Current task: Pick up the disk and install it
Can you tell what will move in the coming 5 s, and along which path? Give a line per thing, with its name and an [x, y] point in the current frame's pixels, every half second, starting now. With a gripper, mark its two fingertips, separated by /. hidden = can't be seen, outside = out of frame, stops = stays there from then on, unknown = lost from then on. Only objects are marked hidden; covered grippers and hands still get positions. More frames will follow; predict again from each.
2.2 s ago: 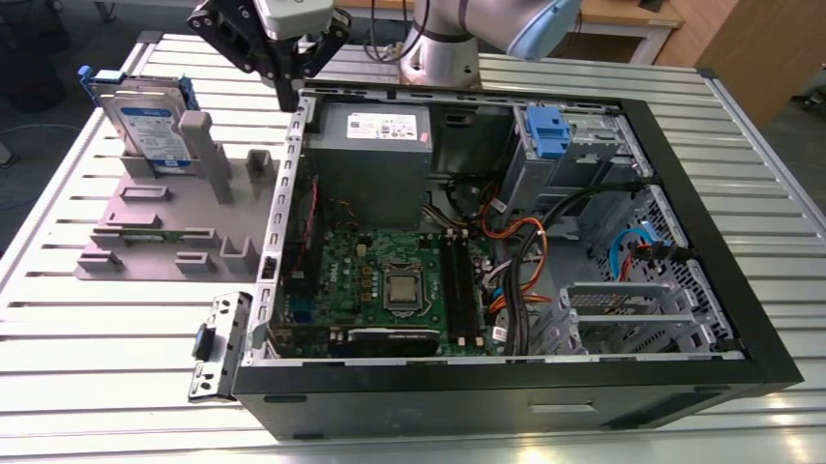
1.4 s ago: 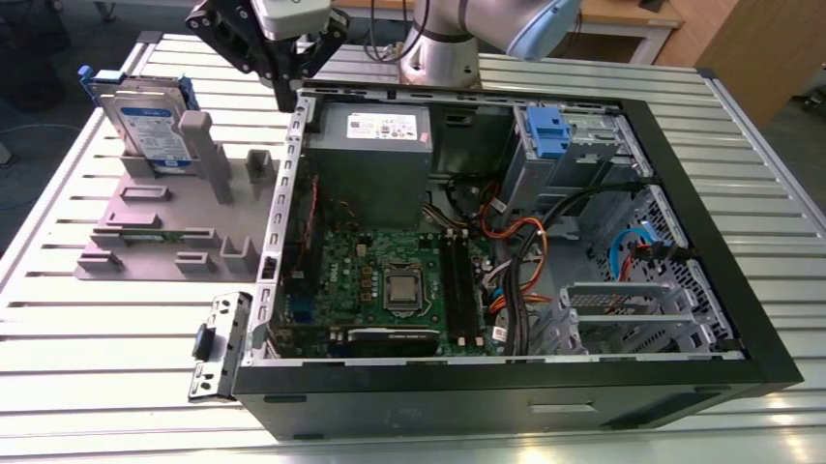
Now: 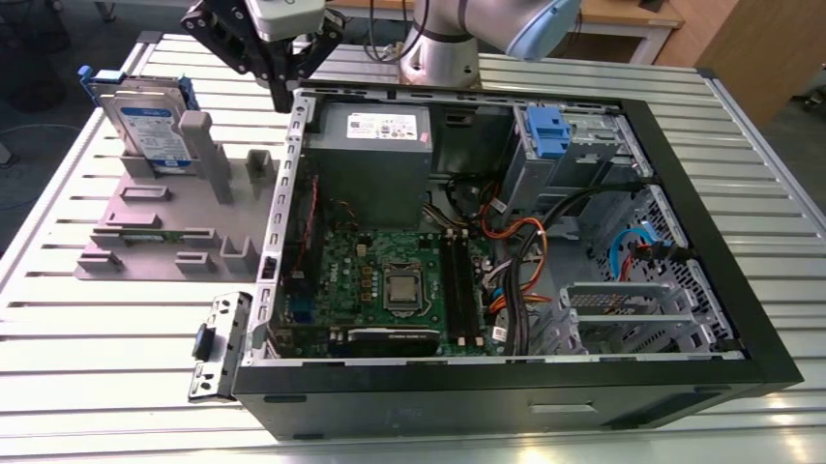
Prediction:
gripper: [289, 108]/[289, 108] [288, 108]/[288, 108] [287, 108]/[287, 108] [285, 108]/[285, 108] [282, 108]/[282, 108] [280, 108]/[280, 108] [278, 109]/[278, 109] stops

